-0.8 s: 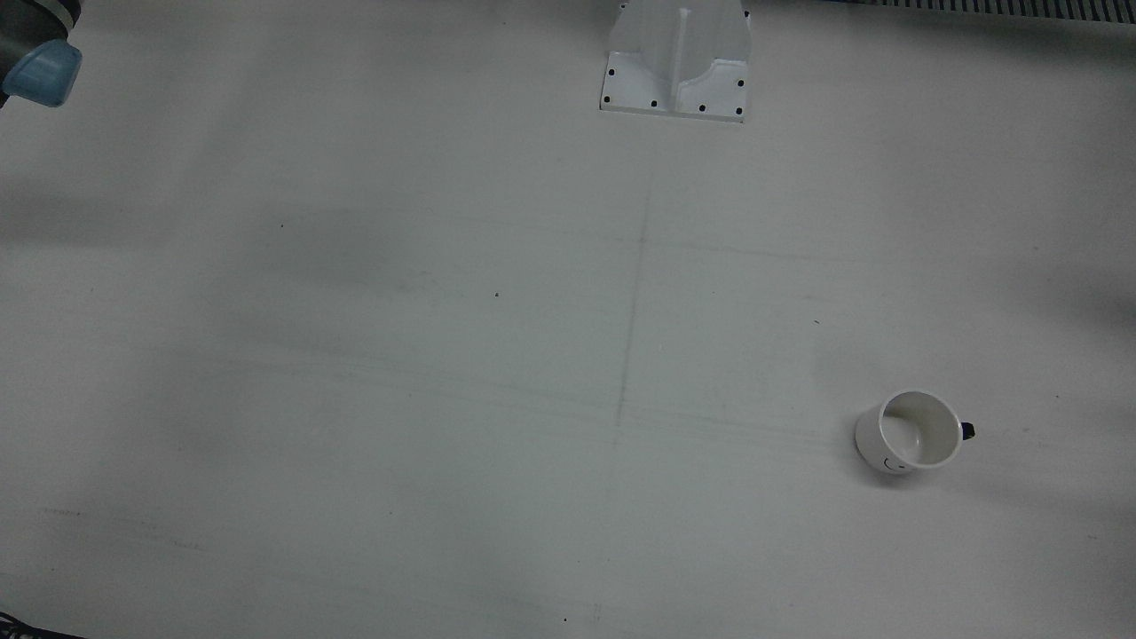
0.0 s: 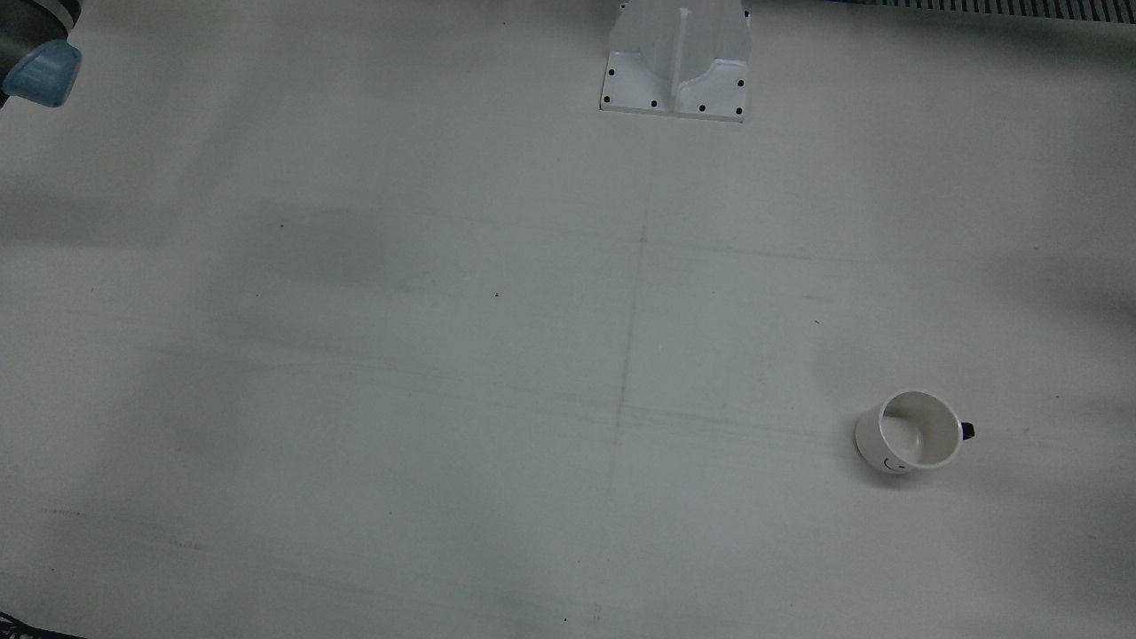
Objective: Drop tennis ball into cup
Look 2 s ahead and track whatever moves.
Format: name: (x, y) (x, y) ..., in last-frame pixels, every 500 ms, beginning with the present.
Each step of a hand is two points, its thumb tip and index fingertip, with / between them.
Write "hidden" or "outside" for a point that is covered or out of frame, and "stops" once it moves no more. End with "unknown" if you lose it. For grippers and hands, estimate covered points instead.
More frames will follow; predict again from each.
yellow tennis ball: hidden hidden (996, 394) (951, 417) (907, 440)
five-fingered robot hand: outside outside (971, 312)/(916, 474) (967, 317)/(914, 489) (964, 321)/(912, 504)

